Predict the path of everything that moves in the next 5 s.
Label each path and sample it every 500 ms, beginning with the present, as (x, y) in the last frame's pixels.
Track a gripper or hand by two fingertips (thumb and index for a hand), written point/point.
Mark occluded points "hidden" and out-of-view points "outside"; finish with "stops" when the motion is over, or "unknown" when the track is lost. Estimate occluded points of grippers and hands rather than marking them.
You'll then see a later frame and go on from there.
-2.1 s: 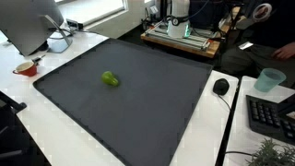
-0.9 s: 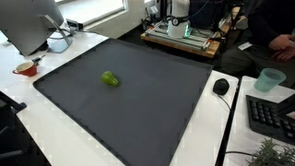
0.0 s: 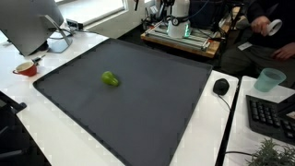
human hand on the left: (270, 24)/(265, 35) (265, 30)/(260, 41) (259, 36)/(255, 47) (260, 40)/(254, 50) (255, 46)/(249, 56) (257, 45)/(252, 54) (266, 39)/(265, 49) (268, 39)/(267, 49) (271, 42)/(271, 51) (259, 48)/(258, 58) (256, 49)/(255, 59)
gripper: (136, 9)/(158, 16) (145, 34)/(163, 35) (137, 54)/(151, 49) (133, 59)/(147, 53) (127, 66)/(139, 58) (120, 78)/(133, 69) (118, 78)/(131, 70) (116, 79)/(129, 72) (116, 81)/(128, 72) (113, 83)/(125, 72) (110, 86)/(120, 75)

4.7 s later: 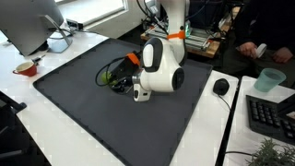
human hand on the left: (256, 48)/(254, 58) (257, 49)/(256, 59) (253, 50)/(252, 60) (255, 49)/(253, 59) (257, 47)/(255, 58) (261, 42)/(261, 52) (257, 41)/(257, 51) (257, 35)/(256, 45) (258, 30)/(256, 39) (255, 32)/(253, 41) (254, 34)/(251, 43)
gripper: (112, 84)/(123, 73) (109, 89)/(120, 78) (107, 90)/(118, 78) (107, 87)/(113, 80) (110, 83)/(111, 82) (110, 85)/(115, 80) (113, 91)/(121, 78) (112, 92)/(123, 79) (111, 91)/(122, 79) (113, 89)/(124, 78) (110, 86)/(122, 77)

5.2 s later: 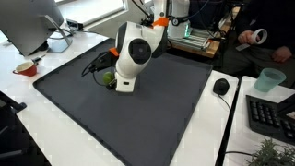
human hand on the left: (254, 35)/(252, 44) (257, 32)/(254, 41) (259, 29)/(257, 39) (261, 27)/(259, 37) (262, 26)/(260, 37) (263, 24)/(260, 36) stops

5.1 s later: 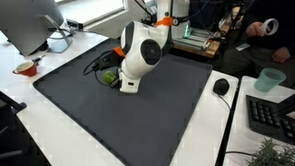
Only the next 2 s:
human hand on the left: (264, 26)/(262, 36) (268, 18)/(268, 28) outside outside outside
gripper: (112, 85)/(118, 80) (110, 87)/(122, 77) (113, 86)/(125, 76) (130, 75)/(138, 67) (146, 54)/(156, 53)

